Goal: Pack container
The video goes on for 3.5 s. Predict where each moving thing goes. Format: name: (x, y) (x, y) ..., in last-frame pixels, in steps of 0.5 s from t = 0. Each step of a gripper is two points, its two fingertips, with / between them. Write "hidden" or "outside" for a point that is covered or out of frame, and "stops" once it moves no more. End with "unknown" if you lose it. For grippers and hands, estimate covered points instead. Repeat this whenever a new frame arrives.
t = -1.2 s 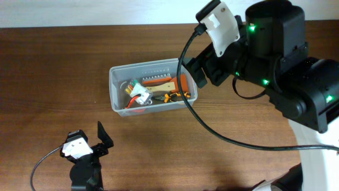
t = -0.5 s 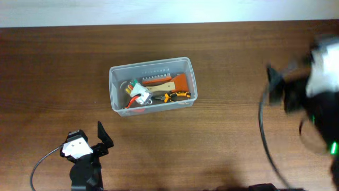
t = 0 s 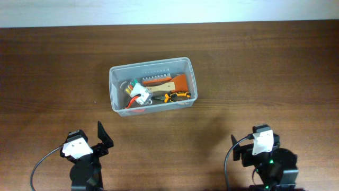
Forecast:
robot's right gripper: (235, 134)/(262, 127) (230, 137)/(256, 132) (229, 139)/(254, 133) stops

